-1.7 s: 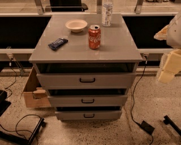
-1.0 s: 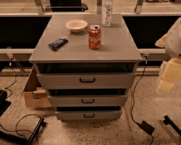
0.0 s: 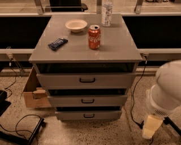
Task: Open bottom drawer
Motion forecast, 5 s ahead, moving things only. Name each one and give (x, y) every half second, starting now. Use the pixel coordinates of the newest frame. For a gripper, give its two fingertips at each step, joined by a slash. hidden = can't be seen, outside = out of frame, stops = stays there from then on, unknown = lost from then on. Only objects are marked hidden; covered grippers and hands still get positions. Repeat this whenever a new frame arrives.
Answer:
white robot gripper with yellow fingers: (147, 138)/(147, 91) (134, 137)/(136, 97) (129, 138)/(130, 100) (121, 140)/(124, 104) (106, 144)/(110, 111) (101, 144)/(105, 112) (96, 143)/(100, 112) (93, 143)/(96, 114) (92, 142)/(95, 115) (91, 139)/(93, 114) (91, 137)/(93, 112)

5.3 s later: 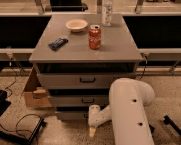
grey bottom drawer with black handle: (89, 114) (89, 114) (89, 114) (89, 114) (89, 114) (89, 114) (89, 114) (89, 115) (89, 116) (89, 116) (89, 118)
white robot gripper with yellow fingers: (92, 137)/(93, 112) (93, 136)/(94, 112) (96, 136)/(97, 113) (97, 132)/(98, 111) (97, 130)/(98, 110) (97, 128)/(98, 109) (97, 126)/(98, 108) (97, 130)/(98, 110) (97, 133)/(98, 112) (97, 131)/(98, 111) (99, 130)/(99, 115)

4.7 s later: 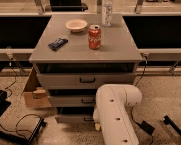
grey bottom drawer with black handle: (89, 116) (89, 119) (89, 123) (89, 123) (89, 123) (89, 123) (89, 123) (89, 123) (89, 123) (89, 123) (90, 124)
white robot gripper with yellow fingers: (97, 130)/(97, 110) (100, 129)/(100, 117) (103, 135)/(102, 126) (103, 134)/(102, 126) (104, 134)/(103, 126) (104, 134)/(103, 126) (104, 134)/(103, 126) (104, 136)/(103, 125) (103, 139)/(103, 123) (103, 142)/(104, 123) (106, 144)/(106, 130)

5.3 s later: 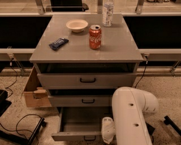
white robot gripper with yellow fingers: (107, 144)/(107, 131) (108, 144)/(107, 134) (108, 144)/(107, 136) (108, 144)/(107, 139) (107, 144)/(107, 140) (107, 144)/(106, 141) (106, 144)/(106, 140) (106, 144)/(106, 139) stops

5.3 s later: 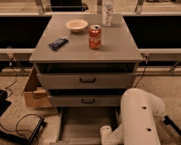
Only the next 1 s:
white robot gripper with yellow fingers: (106, 144)/(106, 138) (114, 144)/(113, 137) (127, 144)/(124, 137)

